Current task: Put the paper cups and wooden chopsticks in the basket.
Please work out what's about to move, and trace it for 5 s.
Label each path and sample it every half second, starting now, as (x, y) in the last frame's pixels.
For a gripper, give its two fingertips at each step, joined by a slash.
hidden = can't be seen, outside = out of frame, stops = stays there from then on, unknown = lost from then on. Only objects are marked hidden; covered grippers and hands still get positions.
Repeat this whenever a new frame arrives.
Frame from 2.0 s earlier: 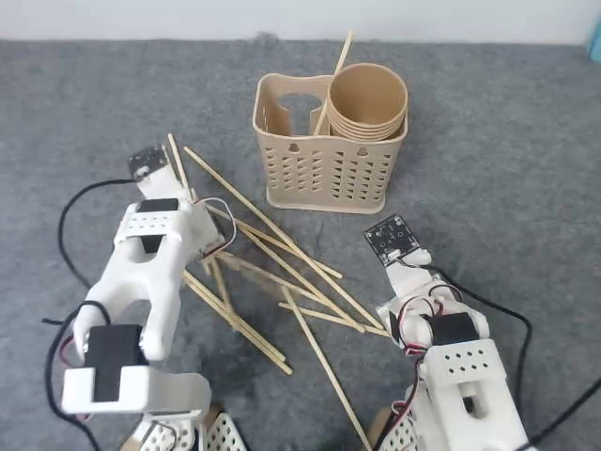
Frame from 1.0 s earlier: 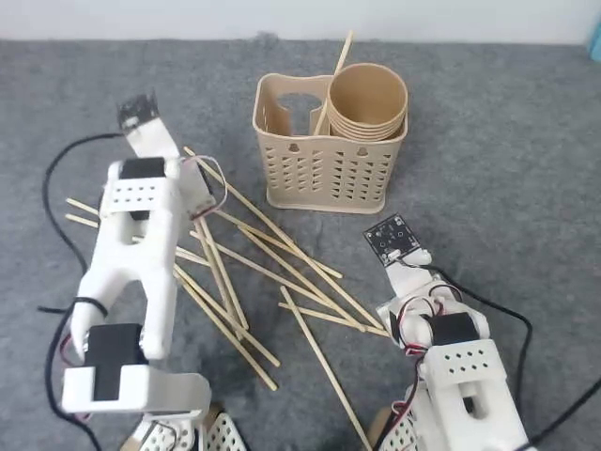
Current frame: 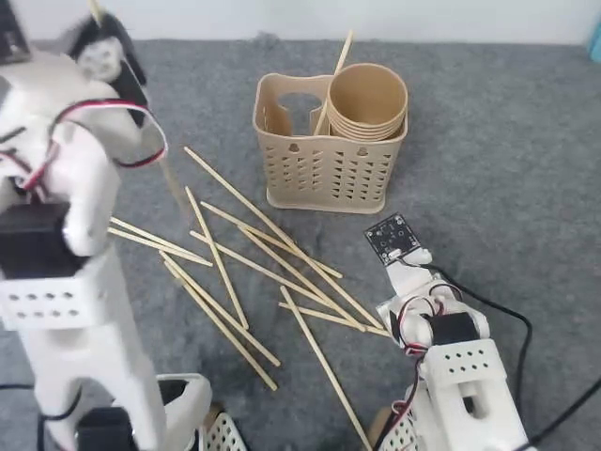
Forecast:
wooden chopstick: (142, 111) (183, 98) (224, 85) (257, 75) hidden (321, 134) stops
left gripper: (94, 17)/(105, 13) (146, 15)/(158, 12) (199, 13)/(210, 12) (235, 17)/(257, 18) (197, 51)/(258, 55) (106, 117)/(161, 107) (68, 199)/(103, 183) (64, 224)/(90, 207) (66, 227)/(85, 210) (65, 228)/(78, 214) (57, 220)/(77, 207)

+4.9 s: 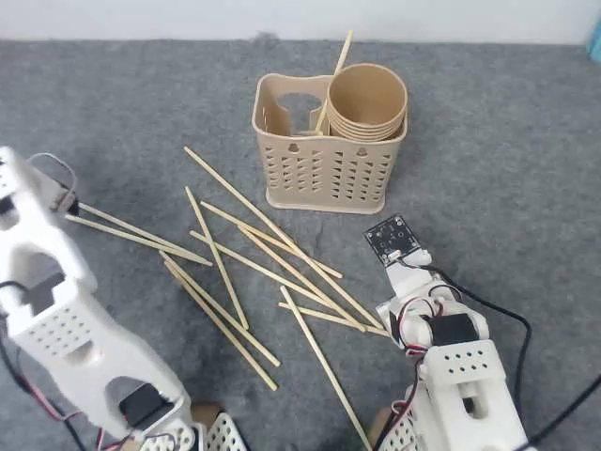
wooden chopstick: (139, 241) (133, 243) (102, 253) (36, 283) hidden hidden hidden hidden hidden hidden hidden
wooden chopstick: (136, 228) (136, 228) (136, 228) (136, 228) (136, 228) (136, 228) (136, 228) (130, 222) (131, 196) (155, 117) (223, 102)
left gripper: (53, 218)/(73, 205) (63, 225)/(79, 213) (33, 225)/(41, 218) outside outside outside outside outside outside outside outside
right gripper: (393, 306)/(402, 303) (393, 306)/(402, 303) (393, 306)/(402, 303) (360, 307)/(369, 300) (270, 296)/(283, 281) (205, 275)/(218, 258) (170, 254)/(180, 240) (159, 241)/(165, 233) (152, 215)/(157, 208) (169, 140)/(178, 132) (242, 137)/(253, 129)

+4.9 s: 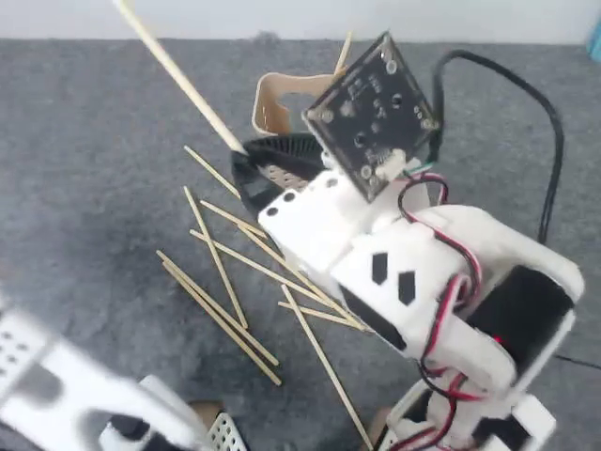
wooden chopstick: hidden hidden hidden hidden hidden hidden hidden (119, 62) (207, 67) (299, 99) (318, 106)
wooden chopstick: (212, 115) (268, 53) (296, 54) (311, 61) (298, 80) (282, 97) stops
left gripper: outside outside outside outside outside outside (3, 132)/(8, 126) (97, 21)/(111, 20) (181, 2)/(203, 4) (258, 4)/(288, 8) (196, 69)/(228, 66)
right gripper: (235, 154)/(246, 145) (269, 70)/(280, 65) (294, 53)/(303, 50) (308, 51)/(316, 50) (313, 70)/(329, 65) (346, 107)/(374, 99) (401, 196)/(428, 195) (406, 275)/(420, 272) (407, 287)/(416, 282) stops

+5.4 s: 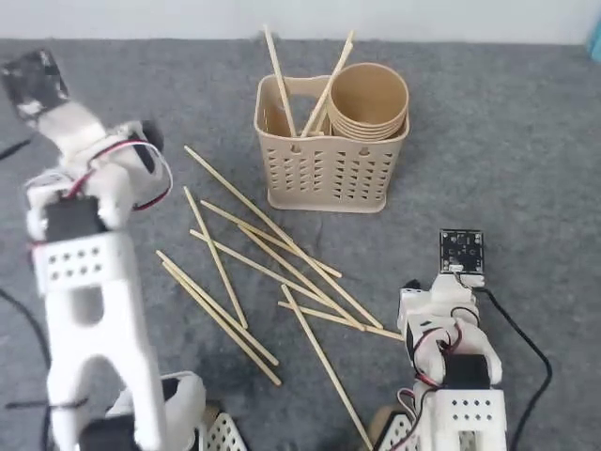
wooden chopstick: (239, 196) (239, 196) (239, 196) (226, 190) (193, 183) (143, 203) (69, 246) stops
wooden chopstick: (271, 239) (271, 239) (271, 239) (267, 244) (260, 253) stops
left gripper: (118, 133)/(150, 122) (161, 148)/(188, 135) (185, 156)/(201, 147) (184, 148)/(191, 144) (159, 130)/(165, 127) (102, 155)/(112, 150) (28, 227)/(45, 221) (34, 261)/(51, 251) (26, 267)/(41, 246) (32, 263)/(49, 246) (28, 257)/(45, 241)
right gripper: (407, 287)/(416, 282) (407, 287)/(416, 282) (407, 287)/(416, 282) (407, 287)/(416, 282) (407, 288)/(416, 283) (407, 290)/(416, 285) (408, 290)/(417, 284) (331, 288)/(346, 278) (282, 256)/(302, 241) (278, 248)/(299, 235) (285, 241)/(291, 237)

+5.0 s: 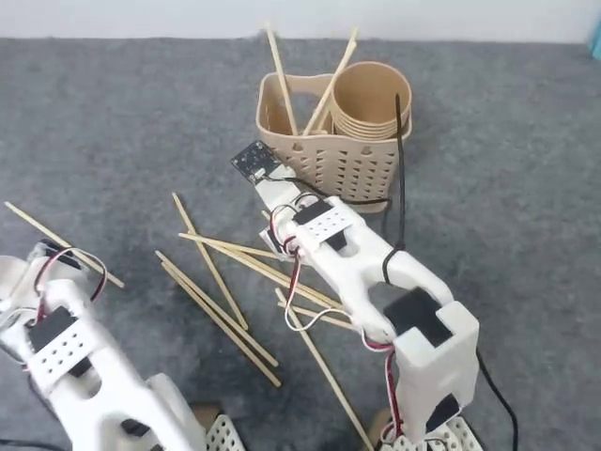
wooden chopstick: (66, 243) (66, 243) (66, 243) (66, 243) (66, 243) (66, 243) (66, 243) (66, 243) (66, 243) (65, 249) (48, 216)
wooden chopstick: (317, 271) (302, 226) (307, 115) (318, 62) (321, 70) (319, 94) stops
left gripper: (28, 257)/(45, 241) (35, 252)/(52, 237) (38, 250)/(54, 235) (38, 249)/(54, 233) (38, 248)/(54, 232) (38, 248)/(54, 232) (39, 244)/(58, 229) (9, 216)/(30, 197) (17, 220)/(38, 203) (24, 218)/(31, 212) (8, 174)/(11, 168)
right gripper: (285, 241)/(291, 237) (266, 186)/(276, 180) (300, 62)/(317, 59) (328, 2)/(343, 1) (330, 0)/(356, 2) (338, 0)/(402, 6) (396, 186)/(464, 188) (398, 287)/(434, 282) (396, 314)/(423, 308) stops

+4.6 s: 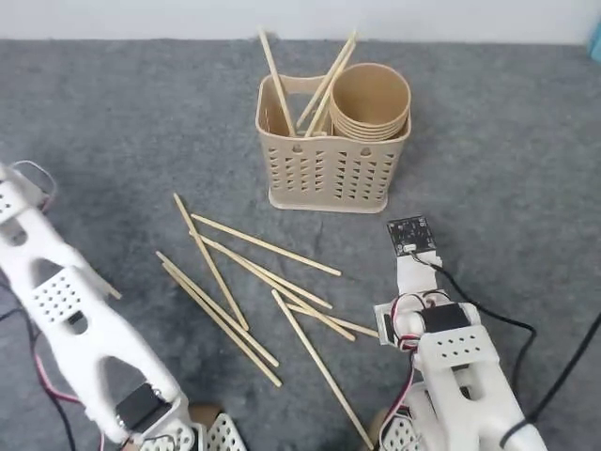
wooden chopstick: (64, 249) (43, 208) (79, 117) (169, 42) (228, 46) (277, 68) (275, 79) (273, 91) (273, 97) stops
left gripper: (23, 216)/(29, 210) (4, 163)/(6, 157) (23, 33)/(32, 29) (135, 1)/(147, 0) (209, 2)/(220, 2) (268, 5)/(278, 4) (259, 16)/(278, 15) (250, 27)/(278, 26) (205, 35)/(241, 27) (100, 117)/(131, 104) (125, 187)/(151, 175)

